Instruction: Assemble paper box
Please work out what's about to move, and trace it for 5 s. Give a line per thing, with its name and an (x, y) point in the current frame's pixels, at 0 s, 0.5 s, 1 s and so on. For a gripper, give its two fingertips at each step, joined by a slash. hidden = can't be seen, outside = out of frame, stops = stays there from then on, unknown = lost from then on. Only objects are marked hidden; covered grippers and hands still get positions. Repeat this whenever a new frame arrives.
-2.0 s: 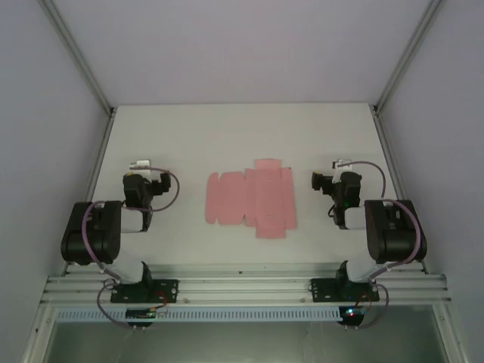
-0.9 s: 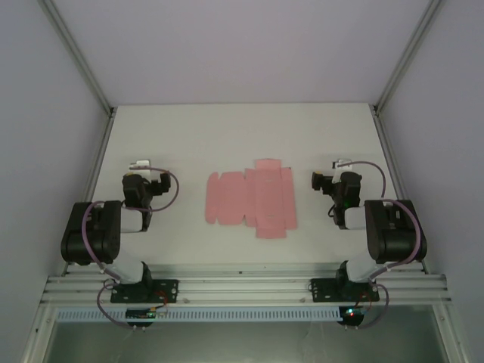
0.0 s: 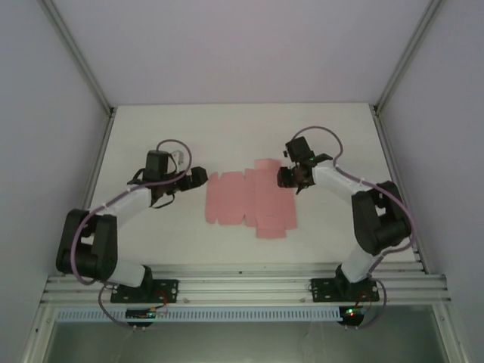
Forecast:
pink cardboard box blank: (254, 198) (254, 199) (261, 193) (272, 188) (280, 186) (284, 187) (290, 192) (289, 189) (286, 187) (273, 191) (261, 196)
robot's left gripper: (185, 180)/(205, 174) (204, 194)/(222, 188) (221, 191)/(236, 186) (256, 182)/(269, 181) (263, 178)/(273, 176) (270, 172)/(278, 173) (276, 182)/(292, 185) (276, 180)/(285, 179) (280, 173)/(281, 172) (244, 181)/(265, 181) (199, 199)/(224, 198)
robot's right gripper: (282, 180)/(290, 179) (290, 194)/(293, 194) (288, 193)/(291, 193) (285, 191)/(288, 192) (284, 192)/(287, 193) (284, 191)/(287, 192) (282, 193)/(285, 193) (282, 191)/(285, 191) (281, 190)/(284, 191) (282, 191)/(285, 191) (286, 190)/(289, 191)

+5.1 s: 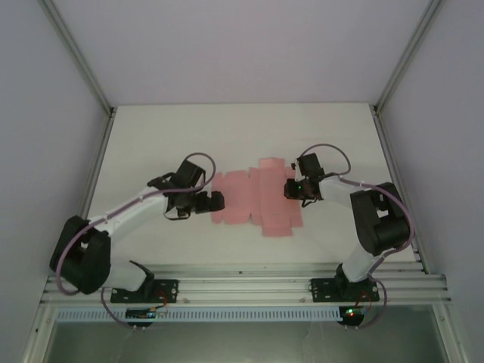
pink cardboard box blank: (259, 197) (261, 195) (259, 194) (251, 186) (243, 174) (242, 176) (240, 174) (240, 165) (246, 175) (248, 204) (245, 198)
robot's left gripper: (196, 207)/(221, 203) (216, 222)/(227, 211) (219, 211)/(221, 208) (216, 189)/(216, 189) (214, 181)/(214, 181) (212, 184)/(212, 184) (214, 183)/(214, 182) (209, 189)/(212, 185) (171, 196)/(193, 184) (172, 175)/(193, 163) (190, 161)/(211, 154)
robot's right gripper: (287, 191)/(290, 191) (287, 191)/(290, 192) (287, 191)/(290, 192) (282, 186)/(295, 190) (271, 193)/(282, 202) (271, 203)/(282, 216) (264, 190)/(268, 201) (274, 181)/(274, 182) (266, 190)/(266, 189) (283, 174)/(283, 173) (275, 169)/(275, 169)

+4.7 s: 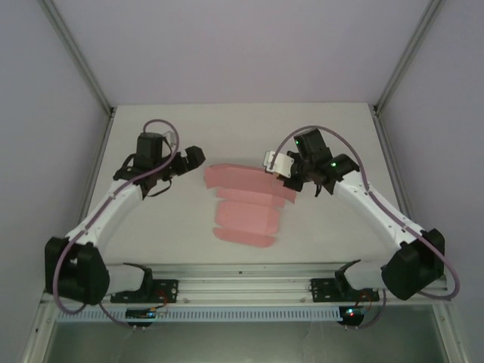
pink cardboard box blank: (248, 201) (243, 195) (243, 199) (238, 197) (233, 195) (234, 193) (232, 190) (232, 191) (232, 192) (234, 193) (236, 194)
robot's left gripper: (181, 164)/(201, 154) (198, 161)/(218, 157) (197, 169)/(219, 161) (192, 177)/(215, 166) (182, 182)/(199, 173) (205, 178)/(217, 174) (215, 164)/(225, 165) (205, 167)/(217, 170) (223, 161)/(227, 162) stops
robot's right gripper: (278, 172)/(278, 171) (274, 167)/(274, 166) (272, 174)/(272, 173) (269, 176)/(269, 175) (267, 179)/(268, 178) (268, 178)/(268, 177) (269, 175)/(269, 175) (270, 174)/(270, 174) (270, 175)/(270, 175) (261, 177)/(265, 161) (253, 166)/(253, 166)

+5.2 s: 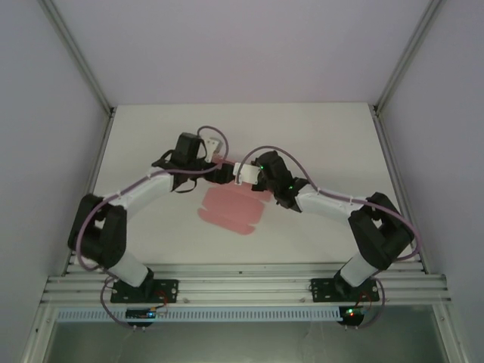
pink cardboard box blank: (237, 194) (243, 181) (242, 179) (243, 180) (243, 185) (243, 191) (243, 198) stops
robot's left gripper: (213, 162)/(234, 169) (168, 171)/(188, 166) (188, 163)/(204, 160) (208, 165)/(222, 168) (198, 170)/(216, 172) (189, 173)/(203, 175) (191, 159)/(208, 162) (188, 171)/(203, 169) (221, 176)/(228, 177) (212, 182)/(222, 183) (211, 178)/(222, 181)
robot's right gripper: (251, 165)/(251, 165) (264, 157)/(264, 156) (265, 159)/(266, 158) (267, 158)/(267, 158) (269, 162)/(269, 161) (270, 164)/(270, 163) (260, 171)/(260, 170) (254, 167)/(255, 166) stops

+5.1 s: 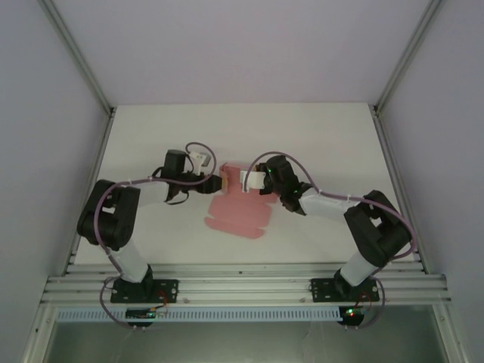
pink cardboard box blank: (242, 200) (240, 202) (242, 207) (242, 207) (240, 207) (238, 206) (236, 206) (236, 209) (237, 213) (237, 211) (233, 204)
robot's left gripper: (214, 178)/(224, 180) (217, 178)/(228, 183) (213, 182)/(222, 186) (220, 180)/(228, 186) (226, 181)/(230, 183) (226, 177)/(226, 177) (225, 177)/(226, 177) (214, 178)/(227, 181) (217, 175)/(231, 179) (231, 177)/(231, 177) (212, 168)/(213, 168)
robot's right gripper: (255, 169)/(256, 168) (253, 172)/(253, 171) (255, 177)/(255, 177) (255, 177)/(255, 177) (255, 178)/(255, 177) (256, 180)/(257, 179) (256, 180)/(256, 179) (256, 182)/(256, 182) (258, 183)/(258, 182) (258, 185)/(260, 178) (268, 162)/(292, 140)

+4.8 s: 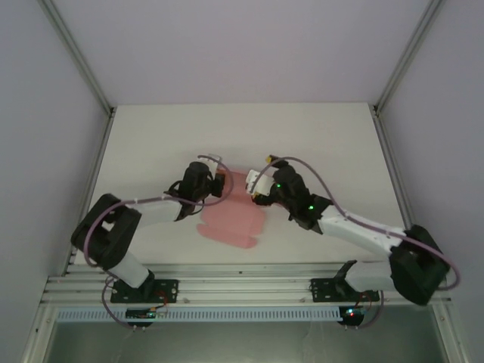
pink cardboard box blank: (235, 207) (230, 200) (228, 199) (229, 199) (230, 200) (229, 199) (227, 197) (225, 197) (223, 198) stops
robot's left gripper: (222, 173)/(223, 173) (207, 168)/(208, 168) (204, 170)/(205, 170) (207, 170)/(208, 170) (206, 170)/(207, 170) (205, 172)/(206, 172) (198, 170)/(199, 170) (196, 169)/(197, 169) (199, 171)/(200, 171) (197, 173)/(198, 173) (193, 173)/(194, 173)
robot's right gripper: (255, 186)/(267, 161) (278, 146)/(305, 132) (256, 176)/(274, 159) (247, 180)/(264, 158) (268, 158)/(291, 143) (242, 169)/(262, 153) (253, 170)/(278, 156) (261, 189)/(285, 176) (247, 178)/(269, 164) (236, 177)/(259, 161) (281, 156)/(307, 147)

